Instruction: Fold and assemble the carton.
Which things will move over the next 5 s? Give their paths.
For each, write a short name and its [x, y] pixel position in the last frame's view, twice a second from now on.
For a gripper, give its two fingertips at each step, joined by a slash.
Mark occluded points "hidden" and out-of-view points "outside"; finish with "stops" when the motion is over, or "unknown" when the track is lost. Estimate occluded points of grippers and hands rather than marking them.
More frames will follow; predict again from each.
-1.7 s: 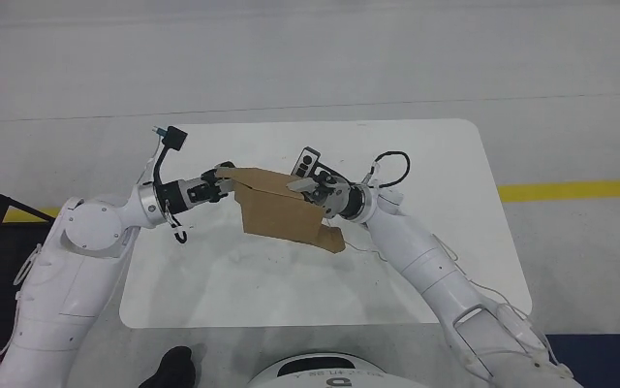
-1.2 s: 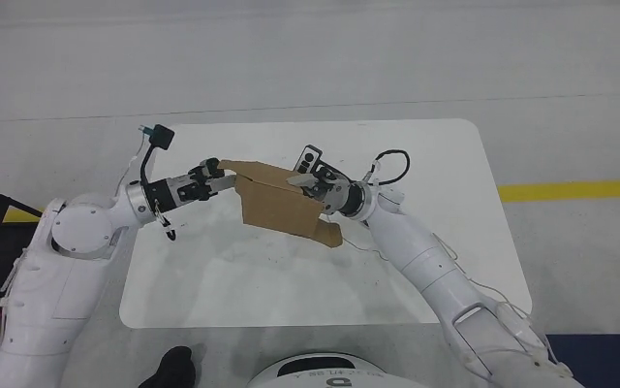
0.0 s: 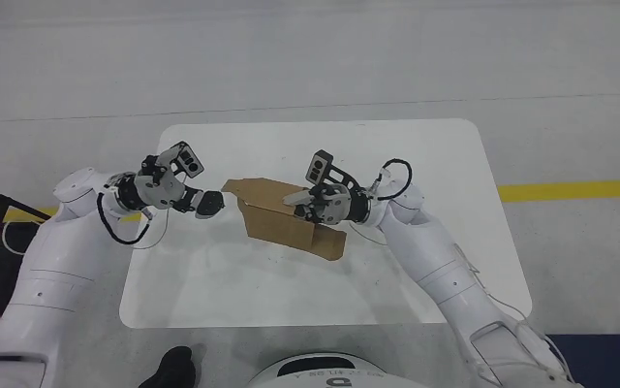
robot's left gripper: [223, 208]/[180, 146] [230, 197]/[208, 160] [241, 199]/[228, 171] [243, 195]/[232, 167] [252, 201]/[243, 173] [238, 200]/[222, 167] [242, 206]/[230, 177] [250, 211]/[237, 178] [252, 215]/[242, 186] [253, 217]/[247, 198] [250, 224]/[244, 203]

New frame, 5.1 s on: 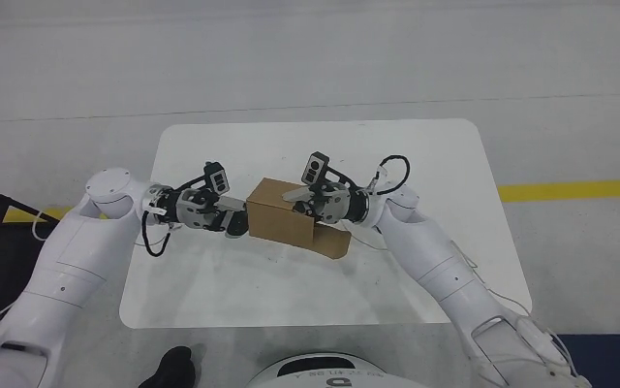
brown cardboard carton: [289, 214] [293, 212] [305, 202] [319, 195] [326, 193] [332, 190] [335, 190] [334, 191] [335, 189] [337, 186] [337, 185]
robot's left gripper: [251, 227]/[246, 205] [257, 239]/[252, 209] [263, 226]/[257, 194] [252, 193]/[229, 140] [281, 175]/[276, 143] [286, 160]/[282, 125] [296, 156]/[292, 123] [298, 165]/[295, 135] [295, 176]/[293, 151] [295, 185]/[295, 161] [293, 199]/[298, 165]
robot's right gripper: [280, 198]/[280, 198] [285, 195]/[285, 195] [306, 181]/[306, 181] [322, 171]/[322, 171] [341, 161]/[340, 161] [343, 164]/[342, 165] [340, 166]/[340, 167] [337, 166]/[337, 166] [338, 163]/[337, 164] stops

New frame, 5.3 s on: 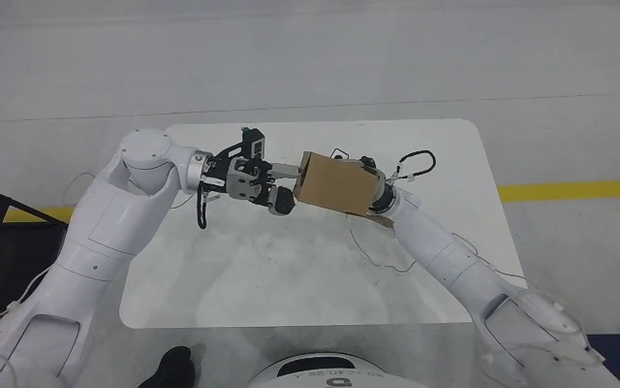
brown cardboard carton: [337, 184] [339, 184] [340, 183] [339, 183] [339, 183] [337, 183] [334, 183] [327, 183] [321, 182] [319, 206] [329, 230]
robot's left gripper: [292, 206]/[299, 169] [294, 209]/[303, 174] [297, 214]/[308, 179] [300, 213]/[312, 177] [299, 211]/[311, 174] [296, 214]/[309, 179] [300, 207]/[311, 171] [260, 203]/[257, 158] [200, 204]/[170, 154] [197, 203]/[165, 153] [197, 203]/[165, 153]
robot's right gripper: [339, 159]/[338, 160] [339, 159]/[338, 159] [340, 158]/[339, 158] [339, 158]/[339, 159] [339, 158]/[339, 158] [337, 158]/[337, 159] [337, 158]/[337, 159] [335, 160]/[335, 161] [321, 157]/[320, 158] [296, 203]/[297, 203] [306, 210]/[324, 224]

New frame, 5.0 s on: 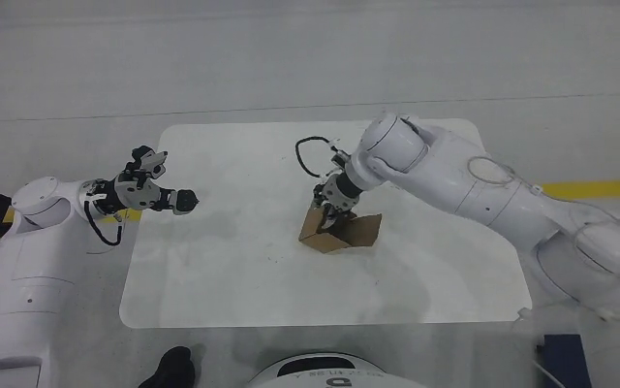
brown cardboard carton: [329, 230] [310, 226] [309, 226] [304, 205] [302, 197] [315, 192] [320, 190] [313, 190] [312, 189] [309, 181] [299, 179]
robot's right gripper: [306, 210]/[324, 224] [285, 153]/[329, 197] [314, 203]/[355, 236] [328, 193]/[330, 194] [326, 171]/[326, 172] [318, 149]/[332, 162] [307, 191]/[344, 193] [306, 190]/[339, 189] [322, 188]/[353, 193] [322, 174]/[323, 174] [319, 167]/[319, 167]

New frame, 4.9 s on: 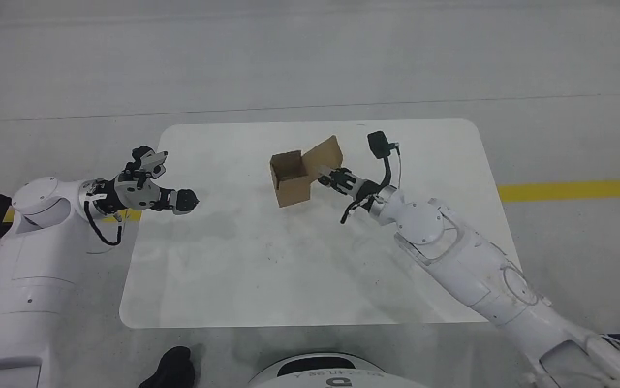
brown cardboard carton: [297, 177] [305, 191] [316, 171] [320, 164] [321, 163] [321, 163] [326, 157] [305, 147] [289, 141] stops
robot's left gripper: [197, 203]/[165, 153] [197, 203]/[165, 153] [198, 203]/[165, 153] [219, 166]/[235, 143] [268, 153]/[301, 155] [288, 150]/[315, 165] [309, 157]/[313, 160] [279, 138]/[288, 140] [251, 165]/[281, 169] [188, 151]/[219, 135] [189, 153]/[217, 136]
robot's right gripper: [319, 167]/[319, 167] [324, 176]/[324, 176] [329, 158]/[333, 155] [346, 163]/[384, 153] [386, 160]/[427, 159] [400, 161]/[438, 162] [397, 165]/[438, 163] [380, 176]/[428, 166] [375, 177]/[423, 166] [372, 160]/[427, 151] [283, 143]/[325, 112]

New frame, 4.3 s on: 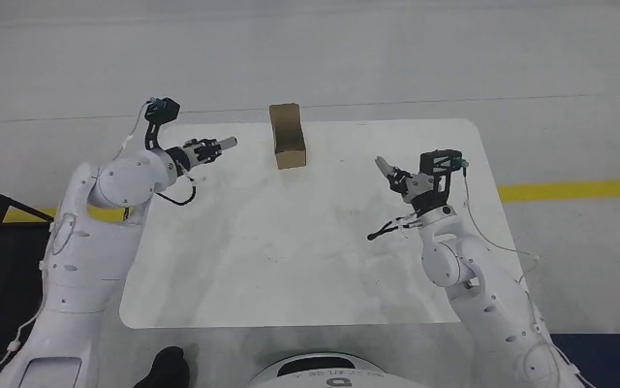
brown cardboard carton: [289, 141] [290, 140] [291, 139] [299, 143] [338, 167] [350, 186] [333, 192] stops
robot's left gripper: [199, 150]/[238, 141] [189, 153]/[217, 136] [189, 153]/[217, 136] [189, 153]/[217, 136] [189, 153]/[217, 136] [189, 153]/[217, 136] [189, 153]/[217, 136] [188, 152]/[216, 136] [185, 152]/[215, 137] [199, 162]/[236, 155] [235, 172]/[274, 174]
robot's right gripper: [375, 159]/[430, 152] [304, 156]/[347, 119] [280, 146]/[320, 120] [301, 127]/[303, 126] [326, 139]/[326, 139] [369, 178]/[370, 178] [339, 184]/[375, 181] [336, 187]/[389, 175] [352, 192]/[388, 187] [343, 199]/[380, 197] [346, 186]/[376, 190]

